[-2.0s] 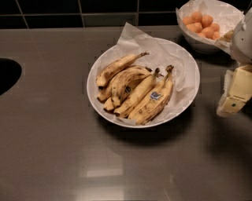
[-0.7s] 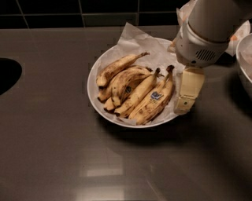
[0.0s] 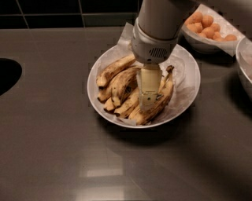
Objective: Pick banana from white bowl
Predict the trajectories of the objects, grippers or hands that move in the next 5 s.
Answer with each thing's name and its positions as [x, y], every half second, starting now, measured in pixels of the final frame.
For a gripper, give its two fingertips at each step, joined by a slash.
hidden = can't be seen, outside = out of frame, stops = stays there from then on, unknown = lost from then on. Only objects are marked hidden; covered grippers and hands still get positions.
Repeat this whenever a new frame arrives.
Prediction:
robot gripper with cream fingers: [146, 109]/[131, 46] [141, 106]/[126, 53] [142, 110]/[122, 48] [145, 109]/[122, 48] [154, 108]/[127, 47] [157, 105]/[127, 46] [156, 97]/[120, 39] [149, 93]/[112, 40] [146, 92]/[113, 42] [143, 90]/[114, 47] [140, 89]/[116, 53]

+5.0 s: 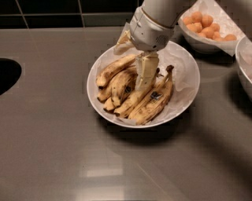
robot gripper with cream fingers: [140, 89]/[116, 53] [139, 89]/[117, 56] [138, 89]/[118, 58] [139, 91]/[121, 62] [138, 90]/[121, 63] [135, 89]/[119, 63] [133, 87]/[117, 64] [132, 89]/[118, 66] [133, 90]/[119, 68] [132, 90]/[119, 69] [130, 89]/[119, 70]

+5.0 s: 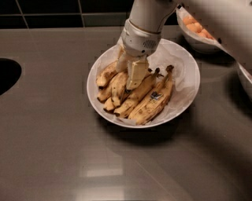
brown-spotted ripe banana: [128, 80] [128, 80] [128, 80] [128, 80] [128, 80] [128, 80] [128, 80] [128, 79] [128, 77] [129, 74] [129, 73]
robot gripper with cream fingers: [130, 89]/[119, 70] [130, 88]/[118, 70] [131, 88]/[119, 69] [132, 88]/[119, 68] [133, 88]/[119, 68] [133, 89]/[120, 69] [134, 90]/[121, 71] [132, 84]/[122, 70] [133, 81]/[122, 67] [134, 78]/[123, 63] [134, 77]/[123, 62]

